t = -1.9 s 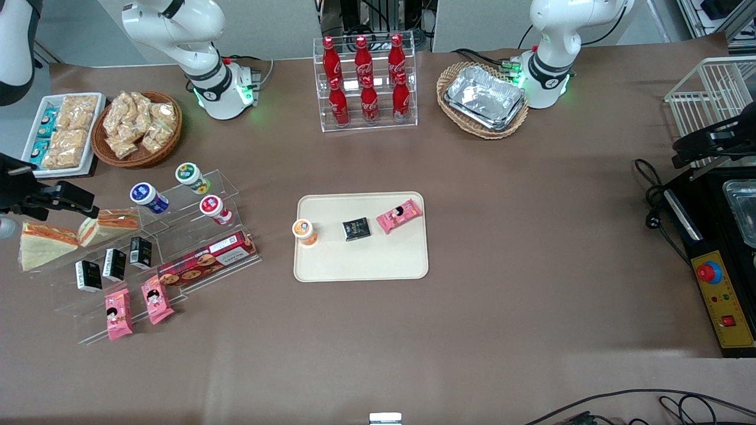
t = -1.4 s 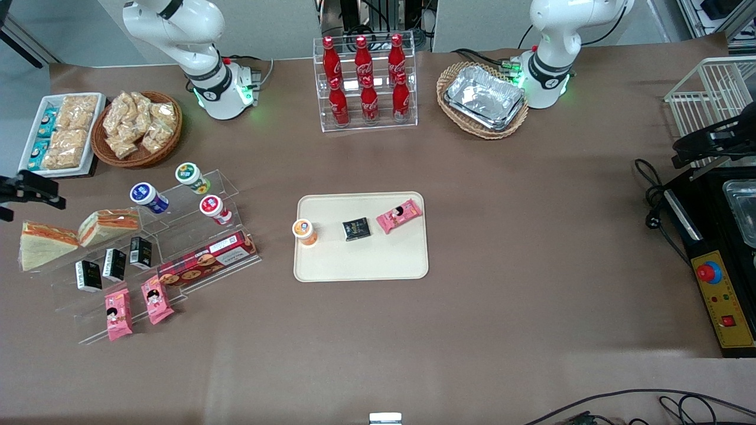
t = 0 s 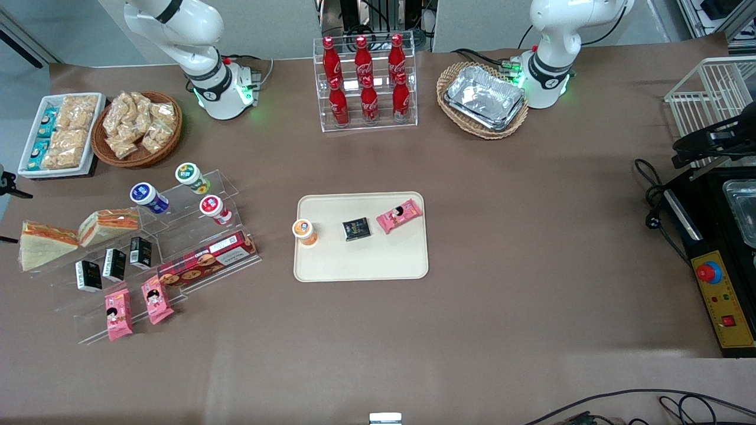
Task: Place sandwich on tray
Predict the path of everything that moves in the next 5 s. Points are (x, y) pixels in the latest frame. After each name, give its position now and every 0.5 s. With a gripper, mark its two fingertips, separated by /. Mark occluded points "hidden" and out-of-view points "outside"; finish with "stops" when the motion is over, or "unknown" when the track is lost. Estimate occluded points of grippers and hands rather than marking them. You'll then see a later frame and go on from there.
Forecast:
triangular wrapped sandwich: (45, 246) (45, 246) (45, 246) (45, 246) (45, 246) (45, 246) (46, 246) (41, 243) (31, 231) (84, 237) (170, 235)
gripper: (14, 239)/(28, 198) (27, 249)/(29, 210) (20, 243)/(18, 207) (22, 239)/(19, 205) (23, 247)/(22, 213) (32, 255)/(31, 223) (44, 251)/(44, 235) (37, 250)/(38, 237) (25, 231)/(26, 223) (80, 238)/(82, 229) (166, 235)/(168, 226)

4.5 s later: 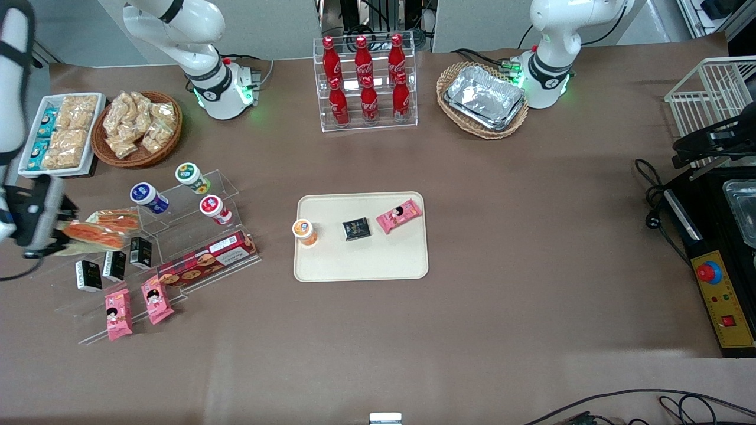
triangular wrapped sandwich: (90, 237) (178, 235) (244, 242) (310, 248) (365, 254) stops
gripper: (87, 239)/(89, 230) (174, 234)/(177, 225) (266, 239)/(270, 231) (336, 247)/(339, 240) (365, 253)/(368, 247) (371, 257)/(376, 246) (367, 265)/(382, 237) (368, 266)/(384, 237) (348, 244)/(369, 213) (279, 224)/(313, 196) (223, 208)/(267, 201)

